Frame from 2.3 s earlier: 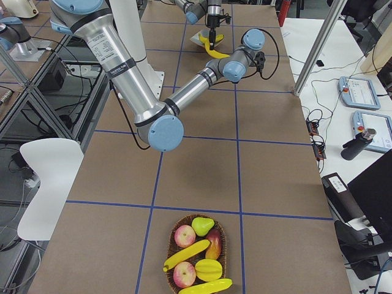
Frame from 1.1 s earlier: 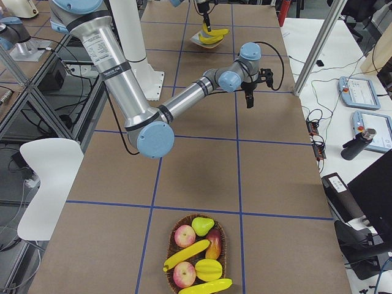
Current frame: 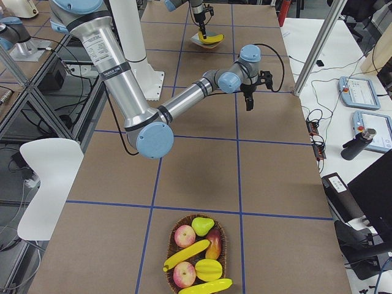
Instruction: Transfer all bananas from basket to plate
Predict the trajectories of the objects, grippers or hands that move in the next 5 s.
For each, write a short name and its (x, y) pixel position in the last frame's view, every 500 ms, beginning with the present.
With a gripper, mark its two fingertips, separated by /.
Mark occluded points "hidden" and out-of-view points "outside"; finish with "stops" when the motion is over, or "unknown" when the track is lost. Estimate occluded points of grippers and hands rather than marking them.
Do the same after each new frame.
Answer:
robot's left gripper: (204, 36)/(205, 38) (204, 33)/(205, 38) (207, 30)/(207, 35) (213, 24)/(212, 31) (216, 24)/(214, 31) (217, 25)/(216, 32) (219, 27)/(218, 34) (219, 28)/(218, 35) stops
robot's right gripper: (246, 96)/(248, 110) (245, 99)/(248, 112) (245, 112)/(249, 126) (242, 146)/(249, 160) (231, 194)/(242, 213) (216, 232)/(226, 256) (212, 250)/(220, 276) (219, 260)/(220, 288) (224, 274)/outside (224, 264)/(224, 291) (224, 267)/outside

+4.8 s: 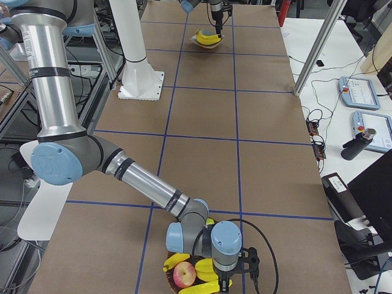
bright yellow banana: (206, 287) (206, 287) (206, 287) (206, 287) (206, 287) (206, 287) (206, 287) (204, 286) (203, 284) (202, 283) (207, 271)
robot's right gripper: (223, 264)/(223, 292) (223, 270)/outside (224, 271)/outside (225, 271)/outside (225, 270)/outside (224, 273)/(225, 293) (224, 274)/(225, 291) (226, 276)/(227, 286) (229, 272)/(230, 283) (223, 268)/(225, 278) (229, 257)/(231, 268)

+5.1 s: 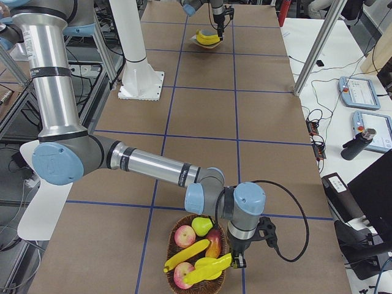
bright yellow banana: (208, 270) (238, 207) (247, 154) (242, 120) (235, 98) (229, 86) (222, 75) (220, 71) stops
robot's left gripper: (222, 32)/(221, 40) (222, 33)/(221, 40) (226, 36)/(224, 43) (228, 48)/(227, 53) (226, 56)/(226, 57) (224, 59)/(225, 56) (223, 66)/(223, 63) (220, 69)/(220, 67) (216, 72)/(216, 71) (216, 74)/(216, 73) (216, 76)/(216, 75)
robot's right gripper: (231, 254)/(234, 264) (259, 197)/(261, 206) (266, 144)/(266, 151) (259, 110)/(259, 116) (250, 90)/(248, 95) (242, 78)/(240, 83) (236, 69)/(234, 74) stops

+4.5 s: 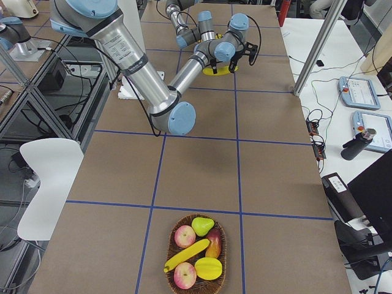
bright yellow banana: (220, 71) (220, 71) (219, 72) (221, 72) (221, 72) (224, 49) (219, 39) (215, 29) (212, 26) (211, 29) (211, 32)
robot's left gripper: (216, 74)/(216, 73) (216, 76)/(216, 76) (216, 76)/(216, 75) (216, 76)/(216, 75) (221, 73)/(222, 73) (222, 54)/(223, 54) (214, 40)/(215, 40) (208, 31)/(210, 31) (206, 28)/(207, 29) (209, 31)/(210, 33) (208, 31)/(209, 32)
robot's right gripper: (234, 67)/(232, 72) (233, 68)/(231, 73) (233, 65)/(230, 74) (234, 59)/(230, 72) (235, 60)/(231, 75) (238, 75)/(234, 90) (239, 80)/(235, 95) stops

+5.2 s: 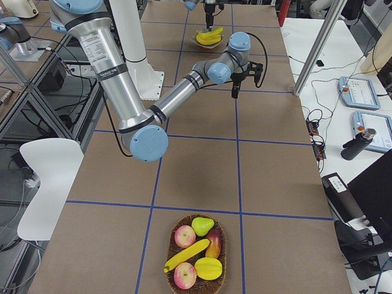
robot's left gripper: (207, 29)/(209, 31) (206, 26)/(208, 28) (219, 22)/(222, 23) (228, 21)/(232, 23) (231, 23)/(235, 25) (232, 27)/(235, 29) (232, 28)/(235, 30) (232, 29)/(235, 31) stops
robot's right gripper: (239, 83)/(236, 97) (239, 84)/(236, 99) (241, 106)/(240, 122) (227, 150)/(230, 169) (205, 191)/(210, 213) (189, 220)/(194, 244) (176, 236)/(180, 261) (196, 235)/(202, 260) (204, 232)/(209, 257) (203, 225)/(209, 249) (200, 227)/(206, 250)

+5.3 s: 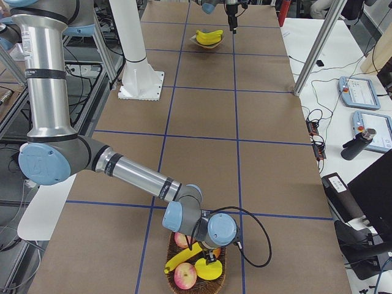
slender yellow banana: (187, 254) (187, 254) (187, 254) (187, 254) (187, 254) (189, 252) (193, 247) (205, 234) (217, 221) (223, 182) (227, 135)
robot's left gripper: (231, 31)/(234, 34) (230, 31)/(233, 34) (230, 32)/(233, 34) (230, 32)/(232, 35) (229, 33)/(232, 35) (229, 33)/(232, 35) (229, 33)/(232, 35) (229, 33)/(232, 35) (229, 33)/(231, 36) (229, 36)/(231, 39) (229, 43)/(230, 46)
robot's right gripper: (199, 231)/(205, 254) (198, 234)/(203, 256) (197, 235)/(201, 253) (197, 235)/(201, 252) (197, 237)/(201, 253) (199, 239)/(202, 249) (204, 236)/(207, 246) (208, 234)/(211, 245) (227, 214)/(230, 225) (255, 160)/(256, 169) (254, 113)/(253, 120)

